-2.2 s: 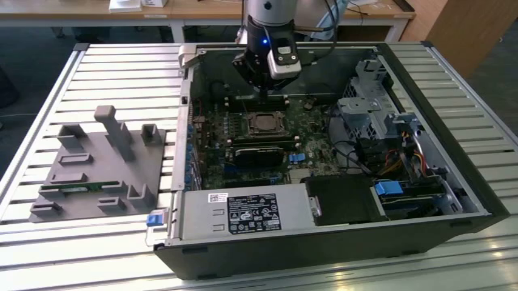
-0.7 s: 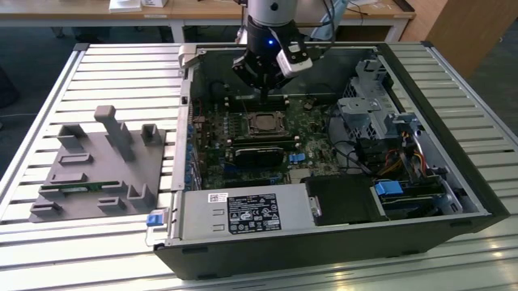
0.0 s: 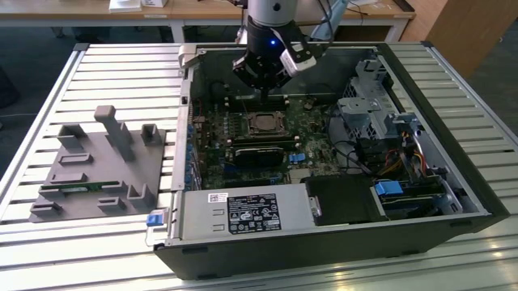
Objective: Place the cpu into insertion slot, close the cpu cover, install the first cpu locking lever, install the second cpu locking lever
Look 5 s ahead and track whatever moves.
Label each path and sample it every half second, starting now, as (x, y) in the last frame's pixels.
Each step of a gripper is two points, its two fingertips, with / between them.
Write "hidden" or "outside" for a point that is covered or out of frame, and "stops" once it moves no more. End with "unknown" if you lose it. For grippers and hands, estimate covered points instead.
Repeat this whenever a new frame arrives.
gripper: (263, 107)/(263, 107) (263, 105)/(262, 105) (261, 105)/(261, 105) (258, 105)/(257, 105) (256, 106)/(256, 106) (252, 106)/(252, 106) (247, 107)/(247, 107) (244, 107)/(244, 107) (241, 108)/(241, 108) stops

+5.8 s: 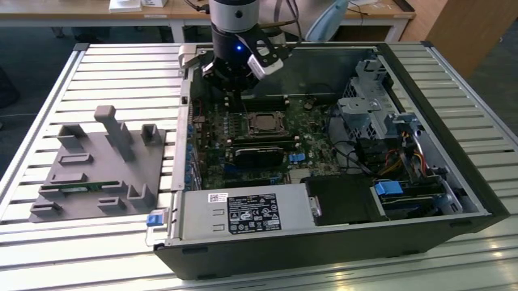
metal cpu locking lever: (245, 107) (245, 107) (245, 107) (245, 107) (245, 107) (246, 105) (250, 105) (261, 107) stops
gripper: (238, 108)/(237, 108) (235, 108)/(234, 108) (233, 105)/(233, 105) (233, 104)/(233, 104) (233, 103)/(233, 103) (237, 102)/(237, 102) (244, 101)/(244, 101) (251, 100)/(251, 100) (256, 101)/(256, 101) stops

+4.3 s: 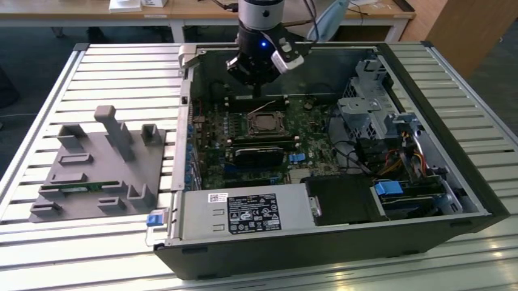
gripper: (256, 100)/(256, 101) (257, 102)/(257, 102) (258, 103)/(258, 103) (258, 105)/(258, 105) (260, 106)/(259, 106) (261, 106)/(261, 106) (262, 107)/(262, 107) (263, 107)/(262, 107) (263, 107)/(263, 107) stops

